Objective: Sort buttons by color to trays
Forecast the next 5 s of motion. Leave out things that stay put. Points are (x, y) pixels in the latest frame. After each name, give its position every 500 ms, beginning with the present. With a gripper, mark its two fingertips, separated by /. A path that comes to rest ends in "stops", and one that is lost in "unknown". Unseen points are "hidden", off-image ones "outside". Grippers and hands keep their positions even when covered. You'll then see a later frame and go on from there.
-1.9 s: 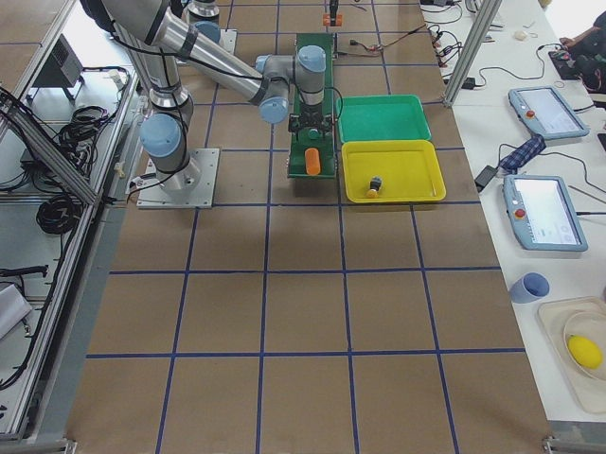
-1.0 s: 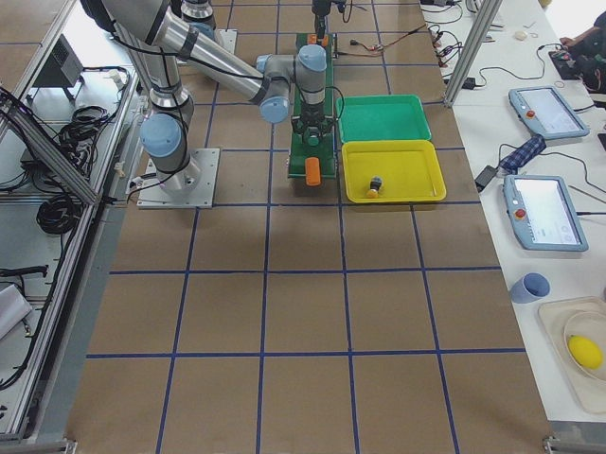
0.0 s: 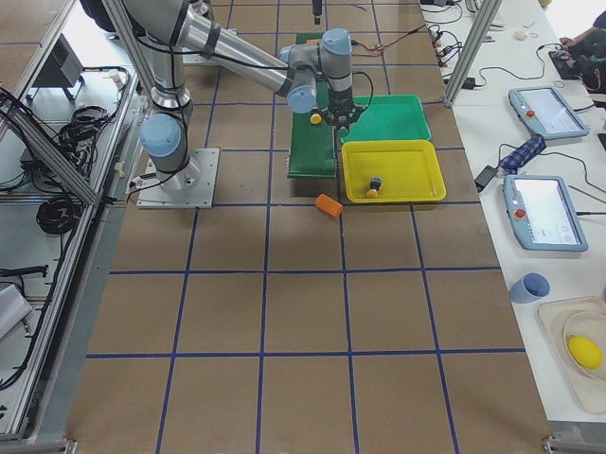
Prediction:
green push button: (343, 128) (362, 117) (368, 122) (366, 131) (366, 132) (366, 132) (366, 132) (366, 132) (366, 132) hidden hidden
yellow push button: (315, 115) (315, 117) (315, 120) (315, 124) (315, 127) (315, 131) (315, 135) (315, 139) (315, 143) (324, 150) (340, 161)
robot's left gripper: (316, 19)/(318, 28) outside/(309, 6) outside/(302, 2) outside/(303, 3) outside/(305, 1) outside outside outside/(309, 0) outside outside outside
robot's right gripper: (338, 134)/(347, 133) (364, 120)/(372, 118) (365, 118)/(374, 115) (358, 119)/(379, 114) (349, 128)/(371, 125) (319, 144)/(342, 141) (304, 149)/(325, 147) (303, 148)/(325, 146) (303, 147)/(324, 146) (312, 148)/(321, 147) (344, 145)/(352, 144)

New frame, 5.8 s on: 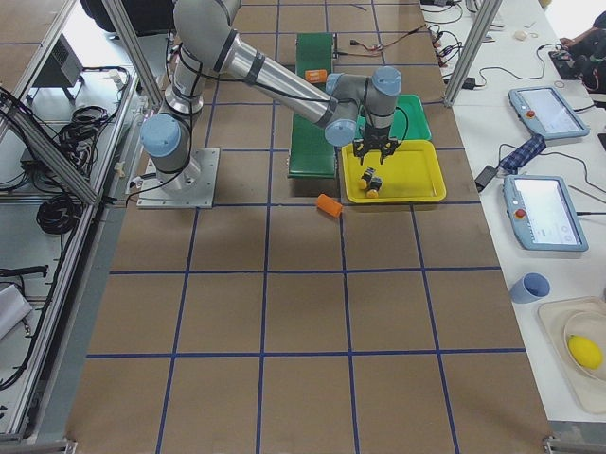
green push button: hidden hidden (312, 118) (312, 122) (312, 125) (312, 129) (312, 132) (312, 136) (312, 140) (319, 140) (329, 140)
robot's right gripper: (364, 164)/(380, 163) (346, 155)/(369, 155) (310, 147)/(334, 148) (294, 147)/(317, 151) (304, 135)/(321, 148) (311, 125)/(317, 145) (314, 125)/(314, 145) (313, 127)/(313, 148) (312, 131)/(312, 151) (315, 137)/(316, 154) (318, 142)/(319, 150)

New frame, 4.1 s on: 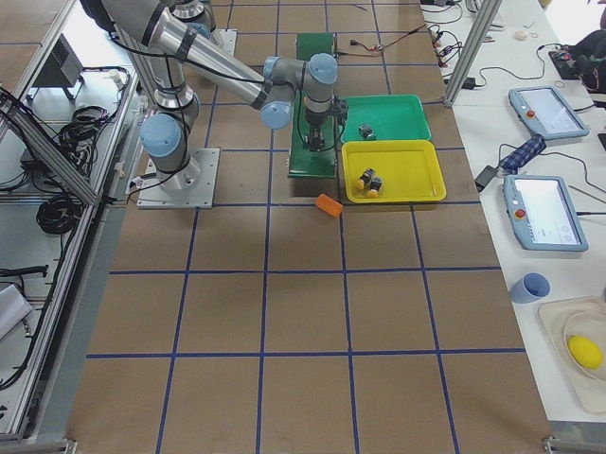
orange cylinder with white print: hidden hidden (316, 111) (316, 112) (315, 116) (315, 119) (315, 122) (315, 125) (315, 128) (315, 132) (315, 136)
green push button: (312, 141) (321, 140) (331, 139) (349, 128) (362, 116) (358, 112) stops
robot's right gripper: (312, 131)/(313, 151) (315, 139)/(316, 153) (321, 141)/(322, 149) (357, 129)/(359, 137) (369, 104)/(373, 112) (369, 96)/(377, 109) (356, 79)/(364, 97) (327, 58)/(333, 75) (324, 54)/(330, 72) stops

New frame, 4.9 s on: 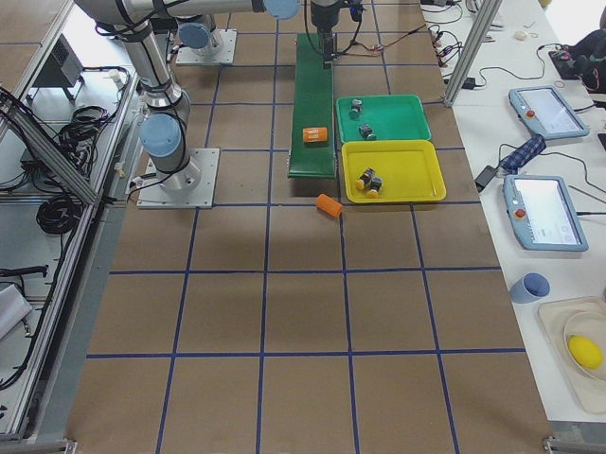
plain orange cylinder: (329, 205) (329, 205) (329, 205) (329, 205) (329, 205) (329, 205) (329, 205) (329, 205) (329, 205) (327, 210) (324, 218)
orange cylinder with white print: (315, 135) (315, 138) (315, 142) (315, 145) (315, 148) (315, 152) (315, 156) (315, 160) (315, 164) (316, 175) (320, 193)

